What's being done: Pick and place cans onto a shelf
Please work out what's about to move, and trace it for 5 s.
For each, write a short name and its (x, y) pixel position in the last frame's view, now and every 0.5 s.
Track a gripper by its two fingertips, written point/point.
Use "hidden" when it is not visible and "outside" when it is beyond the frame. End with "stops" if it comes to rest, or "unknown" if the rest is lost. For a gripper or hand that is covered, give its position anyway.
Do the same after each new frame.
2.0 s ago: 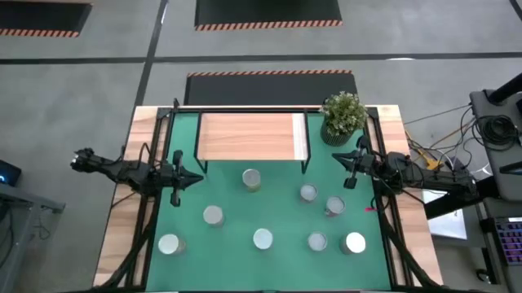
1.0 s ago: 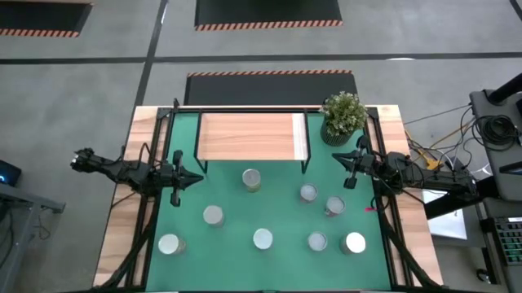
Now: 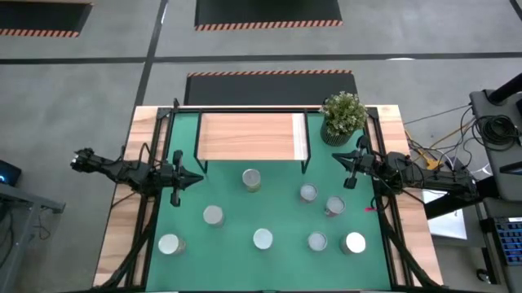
robot's left gripper: (203, 178)/(203, 178) (203, 178)/(203, 178) (203, 178)/(203, 178) (203, 178)/(203, 178) (203, 178)/(203, 178) (195, 167)/(195, 167) (190, 155)/(190, 155) (194, 160)/(194, 160) (218, 185)/(218, 185) (206, 216)/(206, 216) (203, 215)/(210, 220)
robot's right gripper: (331, 156)/(331, 156) (331, 156)/(331, 156) (331, 156)/(331, 156) (331, 156)/(331, 156) (331, 156)/(331, 156) (331, 156)/(331, 156) (332, 153)/(332, 153) (340, 143)/(340, 143) (345, 140)/(345, 140) stops

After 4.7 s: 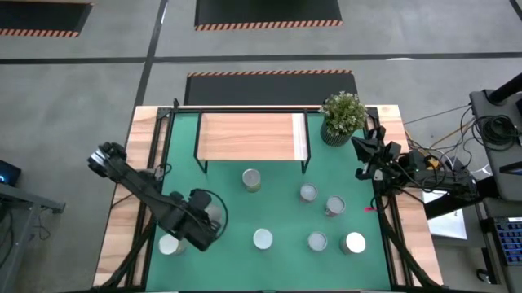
tin can with green and blue label: (214, 216) (214, 216) (214, 216) (214, 216) (214, 216) (214, 216) (224, 208) (234, 199) (238, 178) (231, 137) (228, 127)
robot's left gripper: (201, 214)/(202, 214) (201, 212)/(213, 219) (201, 211)/(216, 221) (205, 208)/(222, 222) (205, 209)/(222, 222) (204, 209)/(221, 221) (207, 210)/(222, 221) (221, 213)/(229, 231) (237, 152)/(240, 173) (225, 120)/(231, 136) (222, 114)/(228, 130)

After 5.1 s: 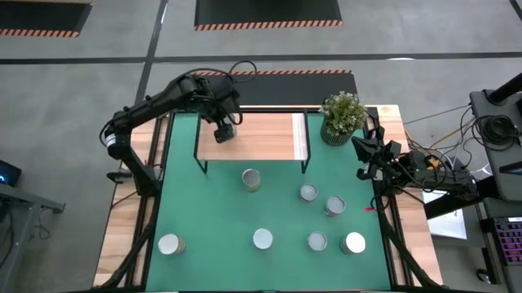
tin can with green and blue label: (228, 127) (229, 126) (229, 128) (228, 129) (228, 129) (228, 129) (225, 125) (219, 119) (217, 117) stops
robot's left gripper: (222, 115)/(228, 130) (223, 113)/(230, 129) (223, 118)/(229, 133) (220, 115)/(228, 134) (218, 105)/(228, 123) (224, 122)/(225, 123) (220, 120)/(220, 120) (211, 111)/(211, 111) (217, 123)/(217, 123) (208, 124)/(208, 124) (210, 118)/(210, 118)

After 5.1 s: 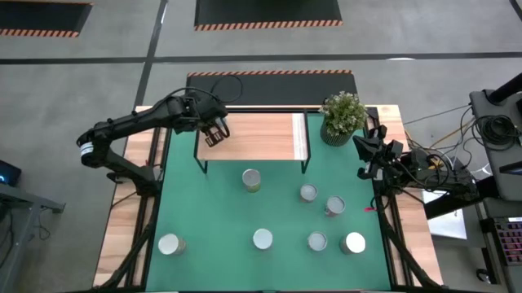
tin can with tan label: (171, 245) (171, 245) (171, 245) hidden hidden hidden hidden hidden hidden (235, 205) (247, 176)
robot's left gripper: (210, 118)/(210, 118) (240, 152)/(240, 152) (237, 224)/(237, 224) (198, 246)/(198, 246) (165, 248)/(173, 251) (158, 239)/(178, 245) (160, 239)/(179, 245) (159, 239)/(178, 245) (162, 243)/(179, 249) (203, 212)/(217, 224) (239, 159)/(249, 177)

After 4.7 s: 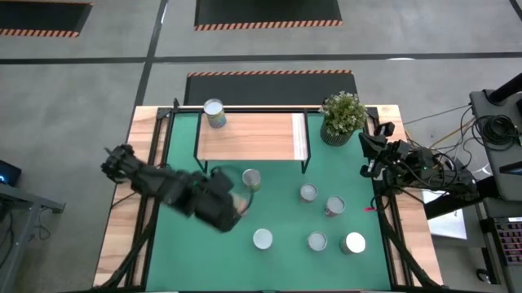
tin can with tan label: (235, 205) (255, 157) (247, 142) (227, 140) (217, 137) stops
robot's left gripper: (221, 191)/(234, 206) (242, 139)/(252, 156) (235, 127)/(245, 142) (219, 124)/(223, 142) (213, 126)/(218, 143) (212, 123)/(217, 142) (217, 124)/(221, 142) (215, 132)/(216, 135) (217, 146)/(217, 146) (207, 150)/(207, 150) (207, 147)/(207, 147)
robot's right gripper: (351, 135)/(351, 135) (350, 136)/(350, 136) (348, 137)/(348, 137) (348, 137)/(348, 137) (348, 137)/(348, 137) (348, 137)/(348, 137) (348, 137)/(348, 137) (345, 142)/(345, 142) (332, 141)/(332, 141) (304, 132)/(304, 132) (273, 121)/(273, 121)

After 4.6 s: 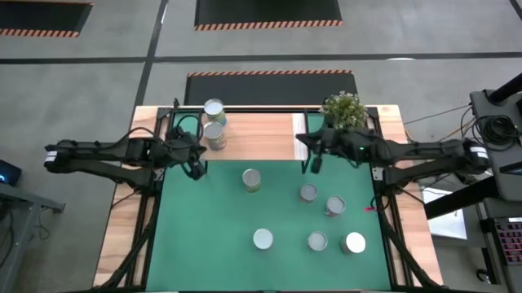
robot's left gripper: (206, 148)/(206, 148) (207, 147)/(207, 147) (210, 145)/(210, 145) (210, 144)/(210, 144) (209, 144)/(209, 144) (208, 142)/(208, 142) (207, 143)/(207, 143) (206, 143)/(206, 143) (203, 137)/(203, 137) (212, 152)/(212, 152) (206, 138)/(206, 138)
robot's right gripper: (296, 133)/(296, 133) (267, 120)/(267, 120) (242, 116)/(242, 116) (231, 118)/(231, 118) (224, 125)/(224, 125) (225, 136)/(225, 136) (224, 122)/(224, 122) (224, 132)/(224, 132) (229, 136)/(229, 136) (244, 132)/(244, 132) (257, 137)/(257, 137)

